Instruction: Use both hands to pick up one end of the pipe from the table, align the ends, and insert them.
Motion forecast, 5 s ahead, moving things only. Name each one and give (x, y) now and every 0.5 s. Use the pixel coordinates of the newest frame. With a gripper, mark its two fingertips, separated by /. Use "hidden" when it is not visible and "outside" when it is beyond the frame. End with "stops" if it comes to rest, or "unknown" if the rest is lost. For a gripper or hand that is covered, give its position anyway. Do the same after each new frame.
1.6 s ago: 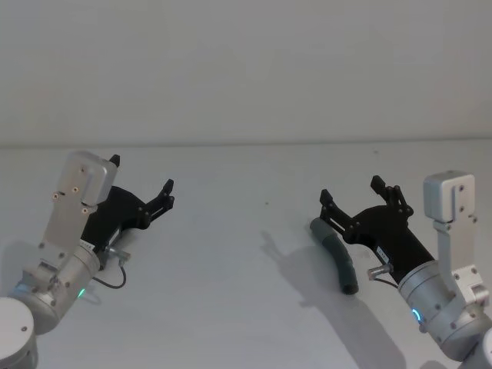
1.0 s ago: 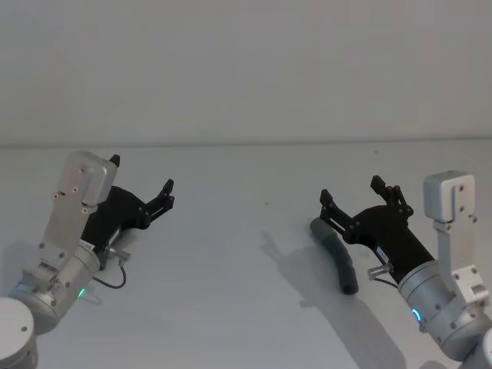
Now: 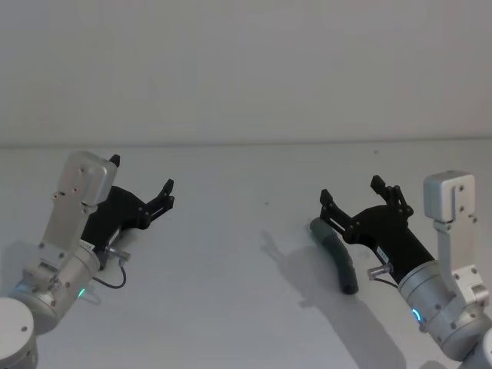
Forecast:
robot's left gripper: (119, 158)/(169, 182) (119, 158)/(169, 182) (119, 158)/(169, 183) (113, 166)/(163, 190) (95, 177)/(146, 198) (84, 194)/(134, 213) (78, 206)/(127, 223) (74, 214)/(122, 229) (85, 219)/(129, 233) (90, 225)/(133, 240) (90, 226)/(132, 241)

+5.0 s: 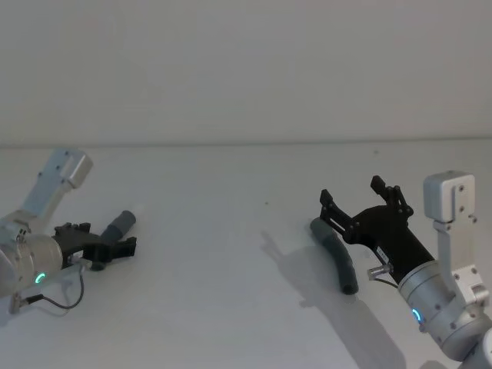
gray corrugated pipe with white connector: (115, 234) (113, 234) (112, 234) (114, 231) (116, 228) (119, 222) (127, 208) (132, 203) (142, 192) (152, 181) (161, 186)
robot's left gripper: (90, 226)/(132, 241) (96, 228)/(125, 238) (104, 231)/(117, 236) (103, 231)/(117, 236) (103, 231)/(117, 236) (113, 220)/(126, 226) (122, 204)/(134, 211) (126, 202)/(136, 211) (139, 183)/(149, 195) (148, 172)/(159, 184) (158, 178)/(168, 191)
robot's right gripper: (323, 193)/(373, 178) (323, 193)/(373, 178) (323, 193)/(373, 178) (323, 193)/(373, 178) (323, 193)/(373, 178) (323, 193)/(373, 178) (323, 193)/(373, 178) (327, 206)/(375, 190) (333, 217)/(377, 199) (326, 227)/(369, 207) (323, 231)/(364, 210)

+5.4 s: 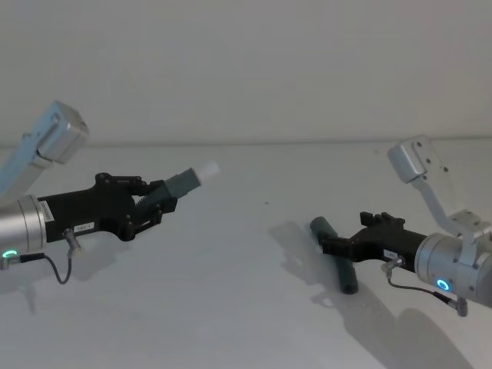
gray corrugated pipe with white connector: (168, 193) (174, 190) (176, 188) (176, 188) (177, 188) (177, 188) (177, 188) (179, 192) (183, 198) (187, 205) (189, 208)
gray corrugated pipe: (337, 254) (337, 254) (337, 254) (337, 254) (337, 254) (336, 254) (333, 255) (332, 252) (334, 247) (335, 242) (336, 233)
robot's left gripper: (165, 187)/(173, 200) (173, 183)/(180, 197) (176, 181)/(182, 196) (176, 181)/(183, 196) (177, 181)/(183, 196) (177, 181)/(183, 196) (177, 181)/(183, 196) (177, 181)/(183, 196) (180, 186)/(185, 202) (189, 195)/(192, 213) (192, 200)/(194, 218)
robot's right gripper: (320, 236)/(361, 215) (317, 242)/(357, 223) (314, 250)/(353, 232) (311, 253)/(349, 236) (308, 257)/(346, 241) (314, 255)/(338, 245) (322, 253)/(331, 249) (322, 252)/(331, 247) (320, 242)/(328, 236) (325, 243)/(331, 233) (337, 246)/(340, 233)

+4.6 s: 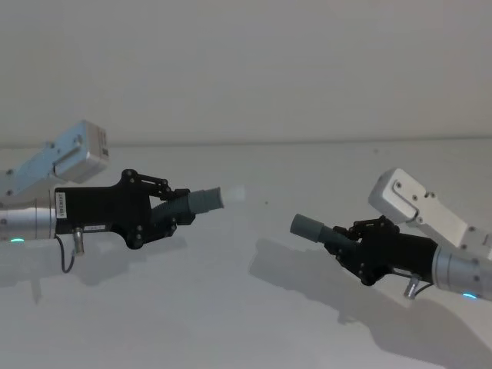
gray corrugated pipe: (335, 241) (337, 231) (333, 219) (321, 205) (311, 200) (303, 200) (296, 200) (293, 200) stops
robot's right gripper: (328, 245)/(333, 234) (337, 244)/(340, 230) (328, 220)/(329, 206) (318, 208)/(318, 193) (307, 204)/(306, 189) (299, 206)/(298, 191) (293, 207)/(292, 192) (289, 208)/(288, 192) stops

